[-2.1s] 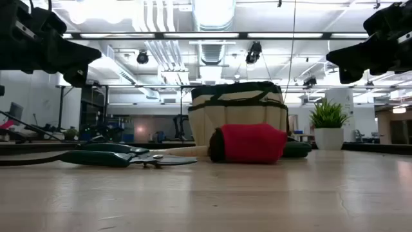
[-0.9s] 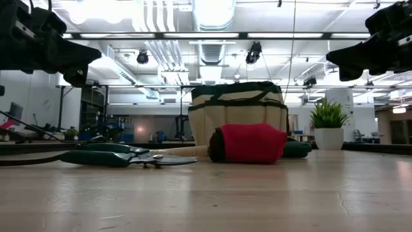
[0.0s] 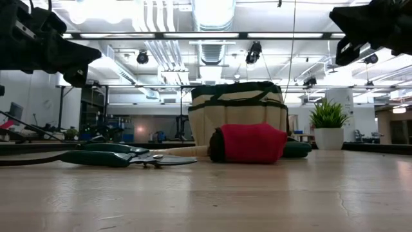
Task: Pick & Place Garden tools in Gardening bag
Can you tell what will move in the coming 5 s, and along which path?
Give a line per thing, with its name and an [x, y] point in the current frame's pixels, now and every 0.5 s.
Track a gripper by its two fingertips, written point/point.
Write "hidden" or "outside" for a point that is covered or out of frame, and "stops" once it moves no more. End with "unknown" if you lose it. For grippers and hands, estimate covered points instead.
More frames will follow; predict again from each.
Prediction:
red rolled gardening gloves: [248, 144] [248, 144] [248, 144] [247, 145] [247, 146] [240, 112] [232, 79] [229, 63] [233, 75] [235, 82] hidden
robot's right gripper: [331, 14]/[329, 16] [291, 34]/[290, 36] [256, 50]/[255, 52] [247, 104]/[242, 107] [249, 139]/[245, 136] [245, 109]/[245, 109] [229, 33]/[229, 33] [231, 67]/[231, 67] [232, 72]/[232, 72] [235, 73]/[234, 70] [242, 67]/[239, 62]

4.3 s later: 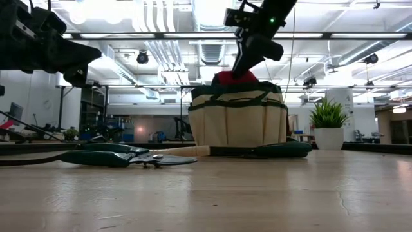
green-handled pruning shears: [276, 151] [276, 151] [276, 151] [276, 151] [276, 151] [280, 151] [295, 150] [300, 129] [287, 132] [280, 150] [278, 153]
robot's right gripper: [235, 75]/[234, 73] [236, 71]/[234, 66] [266, 68]/[260, 64] [296, 114]/[288, 108] [305, 145]/[297, 137] [314, 152]/[305, 148] [329, 149]/[327, 148] [339, 95]/[336, 97] [330, 94]/[328, 95] [315, 140]/[314, 141] [295, 120]/[294, 121]

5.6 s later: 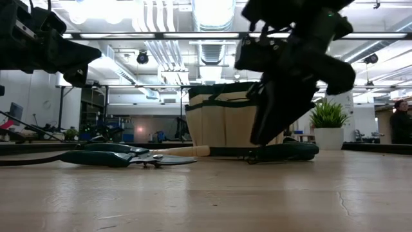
green-handled pruning shears: [277, 153] [277, 153] [280, 143] [287, 120] [293, 97] [291, 76] [297, 59] [288, 69] [278, 74] [269, 78] [268, 76]
robot's right gripper: [258, 143]/[253, 142] [254, 165]/[249, 163] [256, 145]/[256, 145] [252, 59]/[252, 59] [269, 4]/[269, 5] outside outside outside [260, 9]/[260, 9] [261, 11]/[261, 11] [260, 7]/[260, 7]

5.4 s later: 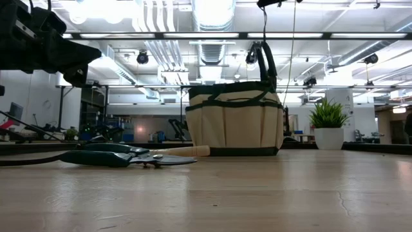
green-handled pruning shears: [268, 73] [272, 82] [277, 95] [277, 111] stops
robot's right gripper: [260, 5]/[260, 5] [263, 16]/[263, 16] [274, 29]/[274, 29] [273, 44]/[273, 44] [273, 44]/[273, 44] [262, 28]/[263, 31] [234, 6]/[234, 14] [225, 34]/[224, 39] [231, 36]/[230, 38] [234, 26]/[234, 27] outside

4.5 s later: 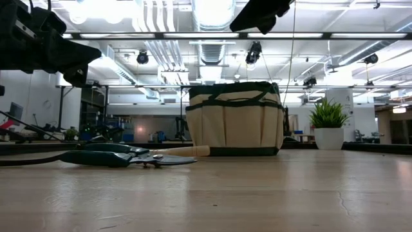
robot's left gripper: [99, 62]/[98, 61] [99, 62]/[98, 61] [99, 62]/[98, 61] [101, 42]/[100, 40] [104, 31]/[103, 28] [106, 52]/[97, 36] [64, 100]/[53, 88] [39, 148]/[28, 143] [32, 155]/[21, 151] outside [8, 182]/[1, 183]
robot's right gripper: [234, 26]/[234, 27] outside [313, 4]/[313, 4] [333, 40]/[333, 40] [350, 33]/[350, 33] [357, 18]/[357, 18] stops

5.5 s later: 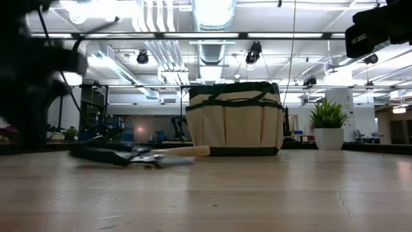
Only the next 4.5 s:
green-handled pruning shears: [129, 155] [144, 120] [158, 85] [176, 70] [185, 75] [195, 73] [204, 63] [208, 61] [205, 60] [206, 56]
robot's left gripper: [38, 138]/[37, 138] [87, 77]/[87, 77] [139, 18]/[139, 18] [169, 20]/[169, 20] [189, 28]/[189, 28] [196, 16]/[196, 16] [201, 7]/[201, 7] [195, 17]/[195, 17] [200, 4]/[200, 4] outside

